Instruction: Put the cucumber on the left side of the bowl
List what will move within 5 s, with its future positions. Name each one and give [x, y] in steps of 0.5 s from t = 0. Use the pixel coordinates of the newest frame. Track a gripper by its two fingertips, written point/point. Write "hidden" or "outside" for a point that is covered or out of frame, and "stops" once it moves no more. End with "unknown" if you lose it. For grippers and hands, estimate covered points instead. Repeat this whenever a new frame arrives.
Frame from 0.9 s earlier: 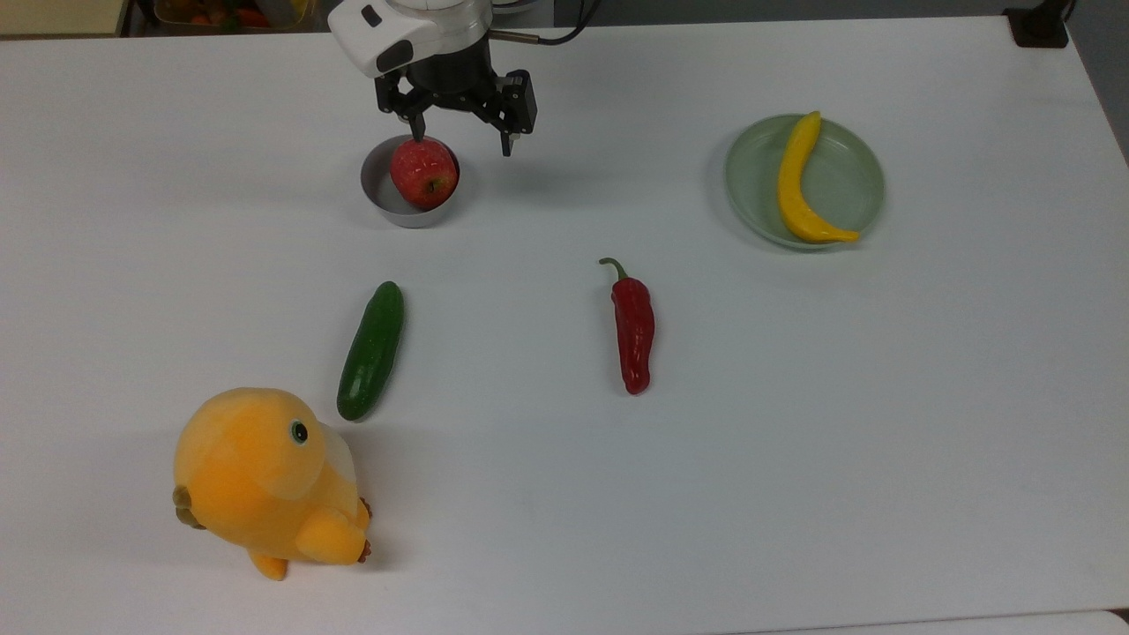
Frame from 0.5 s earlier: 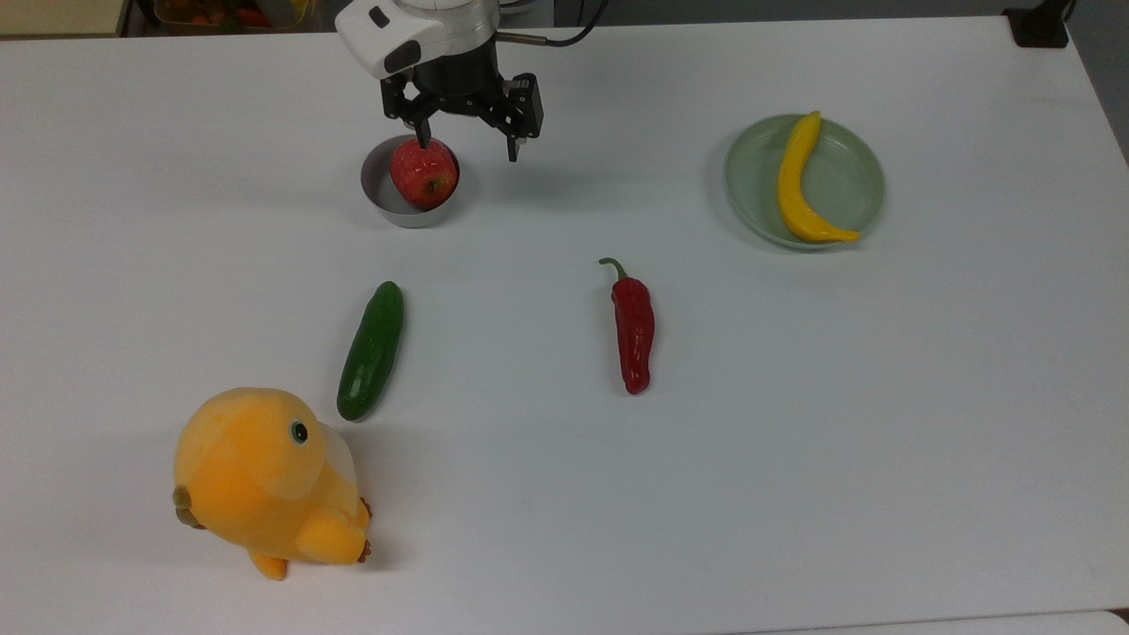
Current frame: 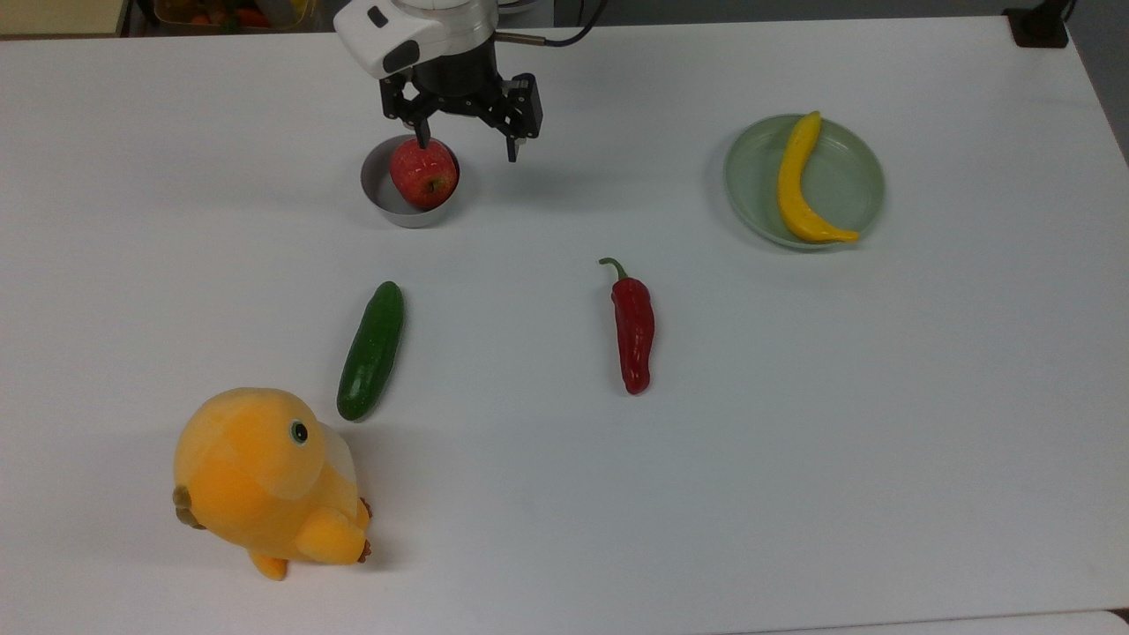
green cucumber: [370, 351] [370, 351] [370, 351] [370, 351] [370, 351] [369, 351] [343, 357] [401, 335] [460, 258] [487, 195] [495, 176]
gripper: [429, 143]/[511, 153] [447, 162]/[529, 171] [479, 200]/[559, 210] [421, 226]/[499, 242] [339, 272]/[411, 296] [333, 307]/[402, 332] [341, 330]/[376, 343] [398, 311]/[436, 320] [450, 231]/[489, 237] [479, 153]/[517, 159] [480, 145]/[517, 150]

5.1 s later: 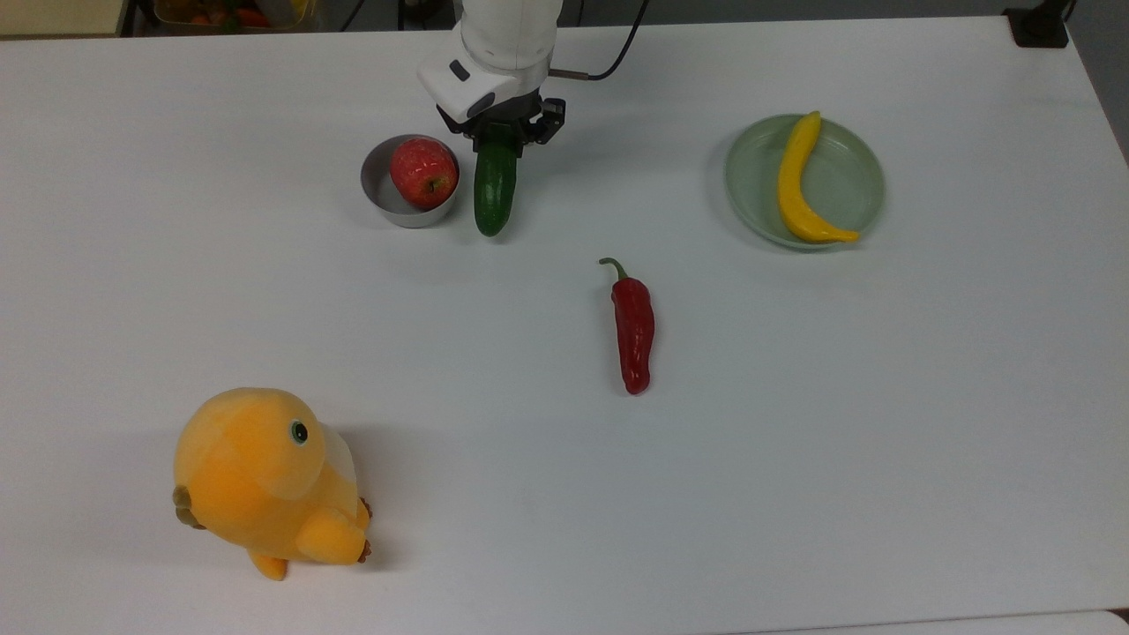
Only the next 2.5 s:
gripper: [480, 146]/[517, 150] [463, 140]/[535, 148] [465, 143]/[546, 155] [414, 133]/[499, 153] [412, 127]/[499, 141] [419, 126]/[505, 140]

